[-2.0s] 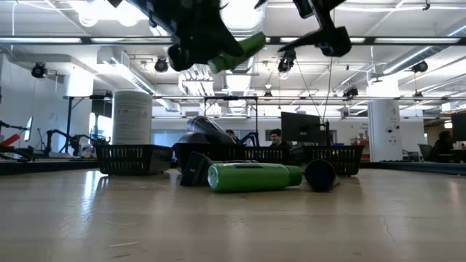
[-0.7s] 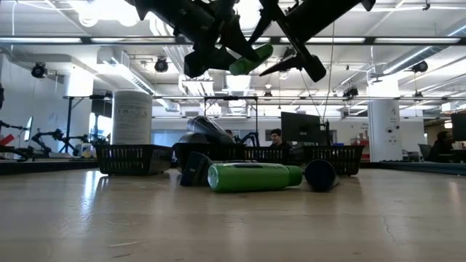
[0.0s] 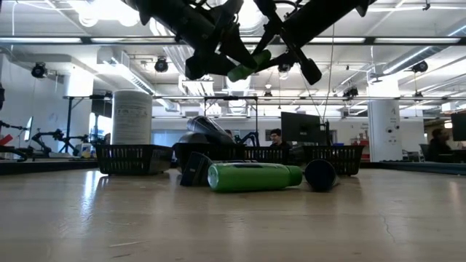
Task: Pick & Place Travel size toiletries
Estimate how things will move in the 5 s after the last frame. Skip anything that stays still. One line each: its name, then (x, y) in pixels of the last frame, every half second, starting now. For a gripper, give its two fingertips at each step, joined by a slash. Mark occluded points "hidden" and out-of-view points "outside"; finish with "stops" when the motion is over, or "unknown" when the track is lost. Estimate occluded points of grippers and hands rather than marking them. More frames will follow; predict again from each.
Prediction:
small green bottle: (249, 65) (262, 102) (270, 131) hidden hidden hidden hidden hidden hidden hidden hidden
green bottle with label: (254, 177) (254, 177) (254, 177) (254, 177) (254, 177) (254, 177) (254, 177) (254, 177) (254, 177) (271, 168) (271, 135)
dark blue tube: (320, 175) (320, 175) (320, 175) (320, 175) (320, 175) (320, 175) (320, 175) (320, 175) (320, 175) (332, 176) (341, 176)
robot's left gripper: (243, 70)/(251, 60) (218, 95)/(230, 85) (198, 92)/(204, 85) (179, 101)/(184, 94) (154, 100)/(156, 89) (124, 109)/(124, 89) (99, 102)/(98, 70) (99, 99)/(100, 67) (101, 99)/(98, 68) (106, 99)/(99, 70) (113, 97)/(109, 70)
robot's right gripper: (250, 68)/(254, 73) (255, 103)/(260, 108) (263, 130)/(270, 133) (258, 149)/(270, 152) (244, 110)/(262, 114) (274, 108)/(287, 112) (301, 119)/(291, 125) (293, 158)/(268, 155) (280, 173)/(255, 171) (270, 193)/(257, 189) (296, 99)/(296, 105)

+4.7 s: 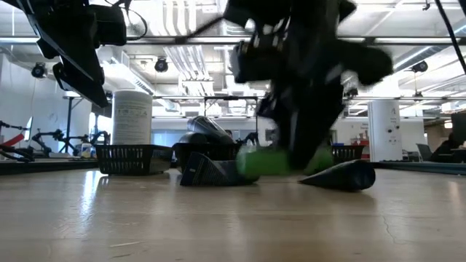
green bottle with label: (284, 161) (259, 112) (253, 138) hidden hidden hidden hidden hidden hidden hidden hidden
dark blue tube: (341, 176) (341, 176) (341, 176) (341, 176) (341, 176) (341, 176) (336, 164) (330, 150) (289, 49) (271, 11) (268, 3)
robot's left gripper: (106, 99)/(99, 70) (121, 93)/(118, 67) (124, 91)/(120, 65) (124, 91)/(122, 64) (128, 85)/(127, 53) (133, 86)/(135, 51) (134, 86)/(135, 51) (139, 80)/(139, 44) outside outside outside
robot's right gripper: (291, 172)/(284, 172) (255, 106)/(265, 113) (243, 134)/(260, 143) (286, 112)/(309, 118) (335, 119)/(373, 130) (336, 177)/(378, 189) (333, 192)/(364, 194) (347, 173)/(356, 173) (301, 43)/(304, 58) outside/(290, 18) outside/(286, 4)

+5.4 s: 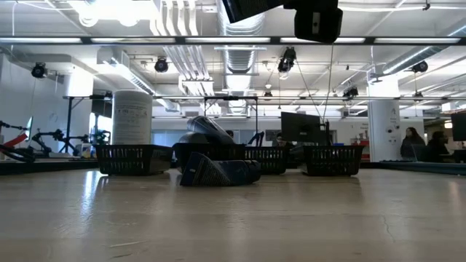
dark blue tube: (268, 1) (267, 0) (266, 1) (265, 0) (262, 3) (259, 6) (221, 44) (175, 90) (128, 137) hidden hidden
robot's left gripper: outside outside outside outside outside (232, 1)/(232, 1) (183, 40)/(183, 40) (116, 88)/(116, 88) (126, 138)/(128, 138) (155, 108)/(166, 103) (187, 98)/(188, 94)
robot's right gripper: outside/(288, 0) outside outside outside outside outside outside/(298, 32) (313, 6)/(329, 36) (310, 16)/(327, 44) (314, 14)/(329, 43) (317, 14)/(331, 44)

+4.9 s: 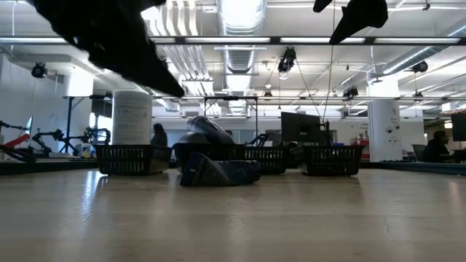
dark blue patterned tube: (220, 171) (220, 171) (222, 171) (215, 142) (158, 35) (141, 78) (123, 121) hidden hidden hidden hidden
robot's left gripper: (182, 81)/(181, 75) (201, 129)/(204, 136) (204, 161)/(209, 170) (208, 168)/(209, 169) (137, 29)/(137, 29) (122, 93)/(122, 93) (110, 134)/(110, 134) (119, 127)/(126, 130) (158, 3)/outside outside (131, 11)/outside
robot's right gripper: (317, 14)/(331, 44) (326, 20)/(339, 49) (330, 31)/(343, 57) (329, 31)/(345, 58) (327, 30)/(343, 57) (323, 32)/(339, 57) (322, 36)/(337, 58) (325, 37)/(338, 60) outside/(314, 27) outside outside/(300, 11)

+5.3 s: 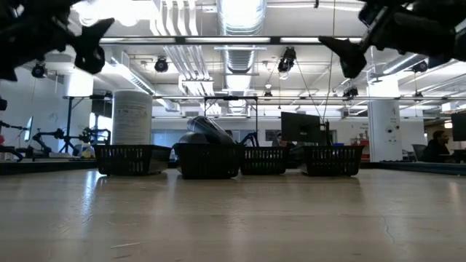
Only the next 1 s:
robot's left gripper: (113, 23)/outside (110, 38)/(89, 13) (110, 40)/(89, 14)
robot's right gripper: outside/(315, 36) (358, 5)/(335, 43) (356, 11)/(334, 50)

